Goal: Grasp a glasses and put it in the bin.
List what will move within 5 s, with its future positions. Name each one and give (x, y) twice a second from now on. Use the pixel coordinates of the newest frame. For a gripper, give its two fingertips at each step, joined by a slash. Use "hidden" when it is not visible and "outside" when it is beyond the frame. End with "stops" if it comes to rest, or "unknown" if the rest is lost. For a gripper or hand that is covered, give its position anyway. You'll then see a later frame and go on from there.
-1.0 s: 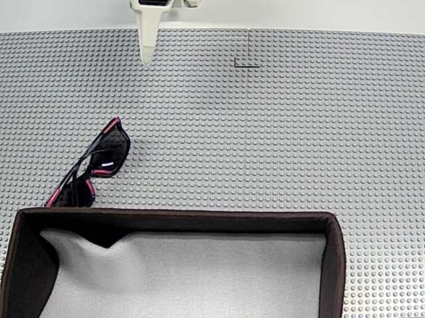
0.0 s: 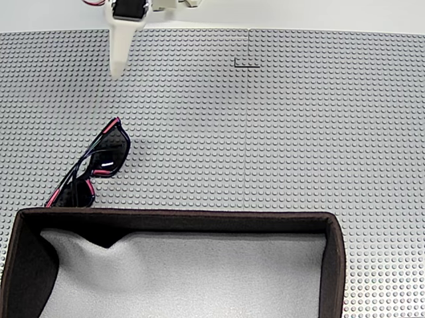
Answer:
black and pink sunglasses: (90, 170) (90, 170) (90, 170) (71, 150) (66, 144) (54, 105) (68, 137) (85, 209) (115, 262) (155, 300) (155, 300)
white robot gripper: (116, 76)/(116, 79) (98, 114)/(98, 119) (97, 148)/(102, 131) (103, 145)/(106, 131) (89, 135)/(92, 125) (65, 78)/(67, 80) (74, 104)/(76, 110) (94, 175)/(94, 184) (106, 200)/(106, 209) (114, 189)/(114, 199) (122, 32)/(116, 54)

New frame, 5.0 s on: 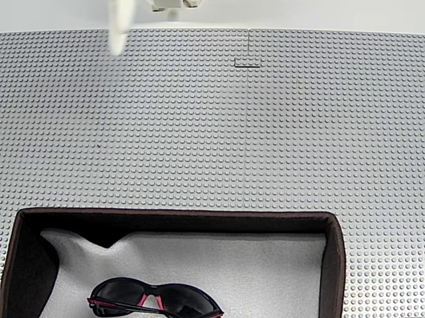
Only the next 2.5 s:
white robot gripper: (122, 32)/(116, 54) (144, 13)/(132, 30) (150, 18)/(138, 29) (150, 17)/(138, 28) (152, 21)/(140, 30) (149, 22)/(137, 30)

